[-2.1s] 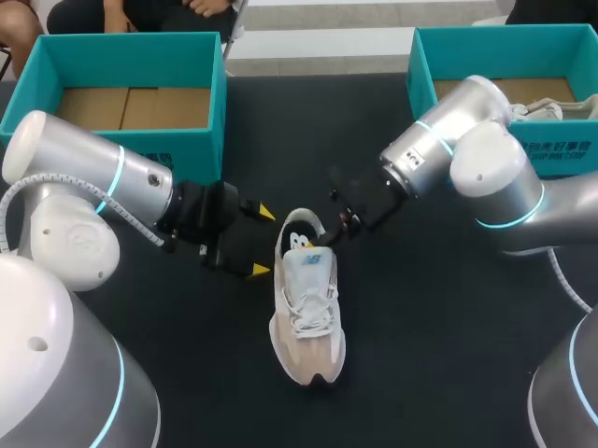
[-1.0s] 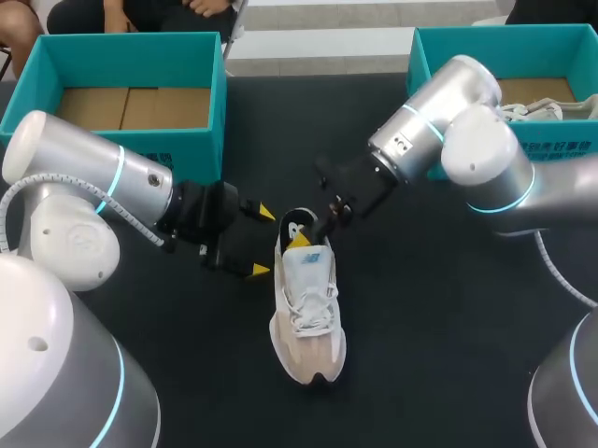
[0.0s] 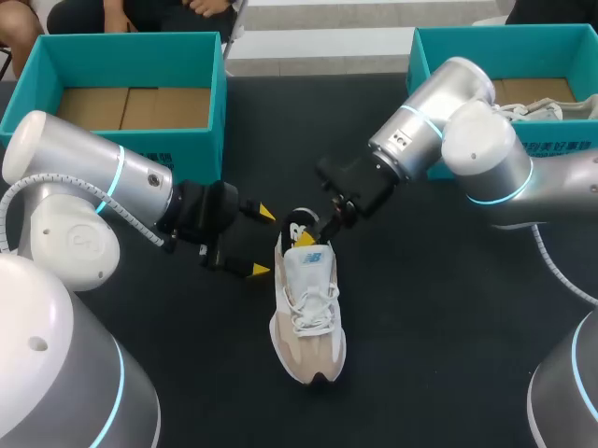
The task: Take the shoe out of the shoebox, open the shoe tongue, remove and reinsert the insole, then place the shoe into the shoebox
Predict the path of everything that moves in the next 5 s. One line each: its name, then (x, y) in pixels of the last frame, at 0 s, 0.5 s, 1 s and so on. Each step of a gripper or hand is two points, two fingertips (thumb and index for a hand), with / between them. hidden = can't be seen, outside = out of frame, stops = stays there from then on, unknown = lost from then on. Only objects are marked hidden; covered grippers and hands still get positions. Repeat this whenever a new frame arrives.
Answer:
robot's right gripper: (297, 259)/(300, 261) (295, 270)/(299, 273) (295, 270)/(296, 270) (292, 281)/(292, 282) (289, 274)/(295, 278) (290, 263)/(296, 266) (292, 246)/(300, 249) (315, 232)/(322, 235) (307, 218)/(314, 221) (312, 191)/(312, 191) (312, 189)/(312, 189)

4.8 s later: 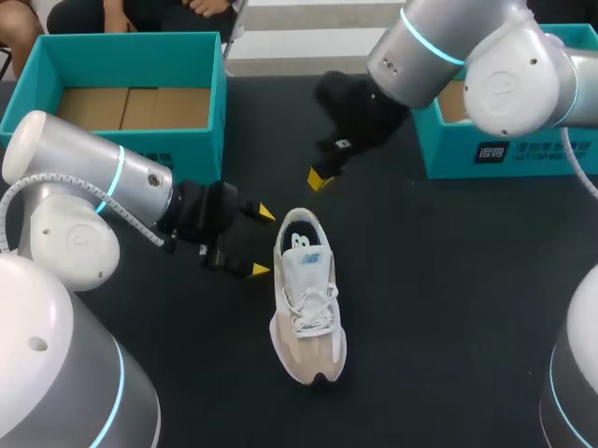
human hand on the left: (132, 30)/(123, 40) (132, 30)/(123, 40) (132, 30)/(123, 40) (132, 30)/(123, 40) outside outside outside outside outside (136, 19)/(126, 27) (136, 26)/(125, 34)
robot's left gripper: (270, 227)/(266, 272) (265, 221)/(259, 266) (220, 187)/(217, 231) (206, 176)/(204, 221) stops
robot's right gripper: (313, 190)/(313, 190) (322, 198)/(322, 198) (316, 229)/(316, 229) (306, 241)/(306, 241) (305, 253)/(305, 253) (300, 265)/(300, 265) (304, 265)/(304, 265) (302, 254)/(302, 254) (297, 261)/(297, 261) (304, 273)/(308, 273) (288, 273)/(329, 270)

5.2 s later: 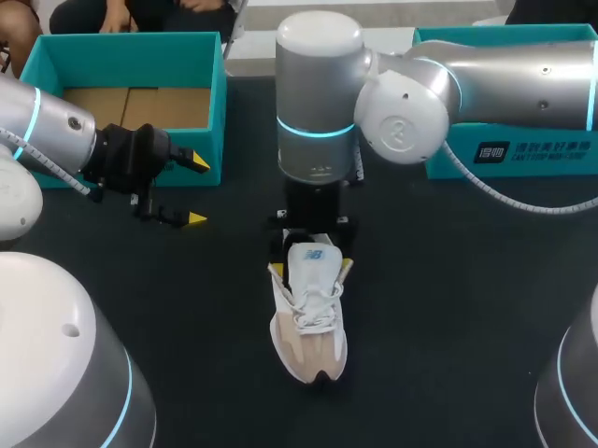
robot's right gripper: (283, 277)/(333, 273) (286, 272)/(337, 266) (282, 270)/(337, 265) (298, 271)/(319, 269) (306, 269)/(316, 268) (305, 273)/(320, 271) (307, 259)/(326, 255) (289, 241)/(327, 210) (292, 242)/(317, 200) (301, 230)/(313, 189) (296, 228)/(304, 186)

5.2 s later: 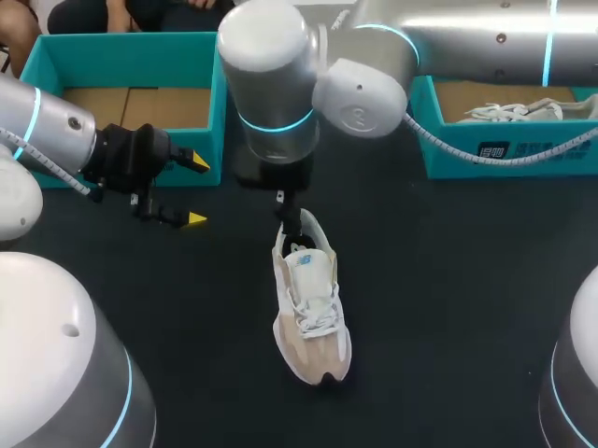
white and beige sneaker: (309, 301) (309, 301) (306, 295) (300, 269) (306, 223) (324, 177) (367, 138) (412, 130) (458, 122) (516, 98) (570, 61)
black insole with white logo: (308, 303) (308, 303) (306, 299) (302, 293) hidden hidden hidden hidden hidden hidden hidden
robot's right gripper: (296, 236)/(302, 194) (309, 237)/(309, 207) (302, 236)/(303, 214) (304, 215)/(304, 210) (318, 141)/(319, 135) (326, 91)/(327, 85) (358, 73)/(358, 67) (433, 60)/(433, 54) (444, 60)/(444, 55) (491, 44)/(490, 39) (544, 19)/(542, 15)

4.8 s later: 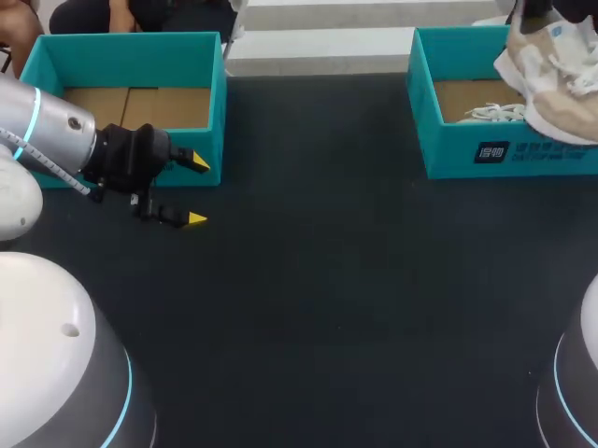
white and beige sneaker: (557, 73) (569, 58) (571, 48) (577, 34) (557, 31) (541, 31) (528, 23) (524, 20) (520, 29) (515, 46) (512, 62)
robot's right gripper: (528, 27)/(527, 22) (546, 15)/(545, 10) (554, 14)/(554, 9) outside outside outside outside outside outside (589, 36)/(594, 34) (579, 56)/(585, 55)

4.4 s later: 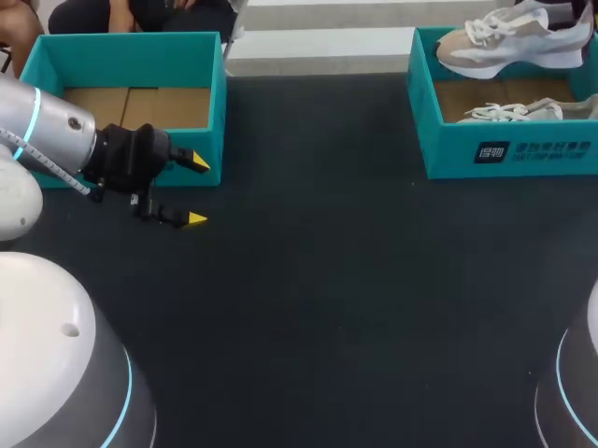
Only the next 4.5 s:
white and beige sneaker: (516, 44) (512, 60) (508, 76) (503, 82) stops
robot's left gripper: (205, 176)/(203, 221) (205, 176)/(203, 221) (205, 176)/(203, 221) (205, 176)/(203, 221) (205, 176)/(203, 221) (205, 176)/(203, 221) (205, 176)/(203, 221) (204, 174)/(206, 217) (159, 141)/(181, 174) (144, 142)/(183, 158)
robot's right gripper: (590, 32)/(596, 30) (580, 54)/(585, 53) (576, 69)/(581, 68) (566, 79)/(571, 78) (558, 79)/(574, 76) (548, 54)/(575, 50) (538, 46)/(571, 41) (527, 61)/(577, 52) (523, 87)/(573, 84) (519, 88)/(570, 88)

